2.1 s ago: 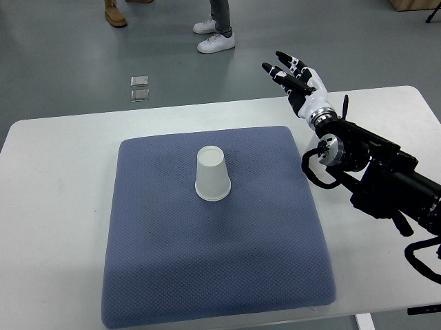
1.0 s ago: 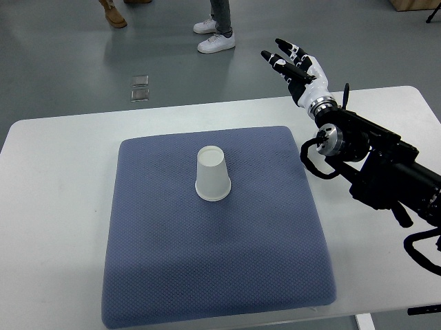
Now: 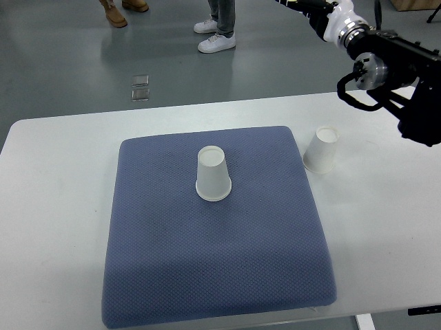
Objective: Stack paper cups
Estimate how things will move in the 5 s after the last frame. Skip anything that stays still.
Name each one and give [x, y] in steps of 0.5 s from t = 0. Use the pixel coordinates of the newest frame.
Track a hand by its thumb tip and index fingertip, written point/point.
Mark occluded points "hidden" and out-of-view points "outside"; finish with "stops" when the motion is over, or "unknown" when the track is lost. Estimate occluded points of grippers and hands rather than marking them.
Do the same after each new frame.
black and white robot hand: [274, 0]/[287, 0] [302, 29]/[295, 13] [327, 97]/[306, 76] [335, 136]/[312, 121] [330, 149]/[306, 135] [330, 152]/[307, 139] [333, 155]/[312, 141] [333, 157]/[314, 142] [328, 162]/[310, 146] [322, 159]/[306, 143] [329, 159]/[312, 143]

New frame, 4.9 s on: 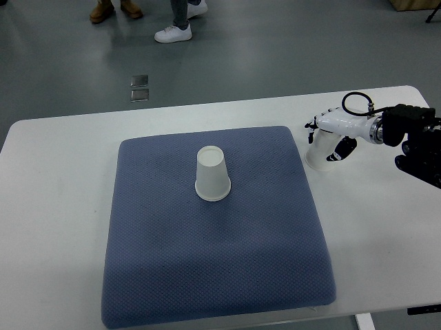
white paper cup: [324, 148] [328, 146] [331, 146] [334, 145] [337, 148] [342, 153] stops
black and white robot hand: [327, 159]/[310, 143] [335, 156]/[318, 141] [336, 156]/[319, 141] [338, 154]/[321, 142] [329, 151]/[318, 145] [327, 147]/[316, 145] [326, 155]/[312, 144] [333, 158]/[318, 142] [342, 160]/[327, 143] [342, 162]/[328, 145] [343, 165]/[329, 147]

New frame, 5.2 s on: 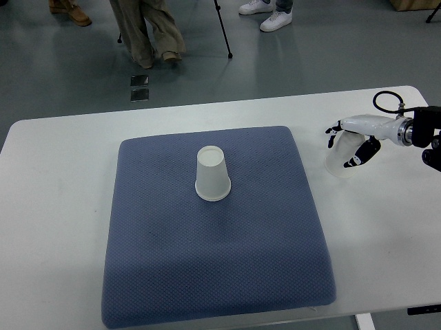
white paper cup: [344, 153] [345, 154] [346, 156] [344, 148] [340, 130] [313, 116] [252, 112] [228, 129] [216, 137] [217, 142] [212, 151]
black and white robot hand: [344, 166]/[329, 148] [345, 165]/[332, 149] [343, 163]/[333, 151] [340, 153]/[330, 143] [336, 134]/[326, 124] [310, 120]/[298, 111] [251, 116]/[236, 108] [227, 133]/[211, 126] [214, 142]/[198, 135] [215, 147]/[200, 140] [215, 157]/[194, 147]

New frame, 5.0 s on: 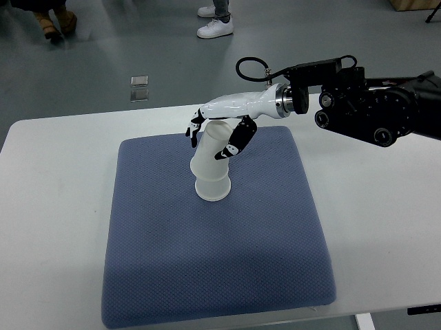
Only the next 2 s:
white paper cup: [212, 151] [212, 170] stops
black and white robot hand: [215, 157]/[194, 147] [220, 154]/[192, 138] [210, 76]/[193, 45] [245, 38]/[252, 14] [266, 45]/[279, 31]

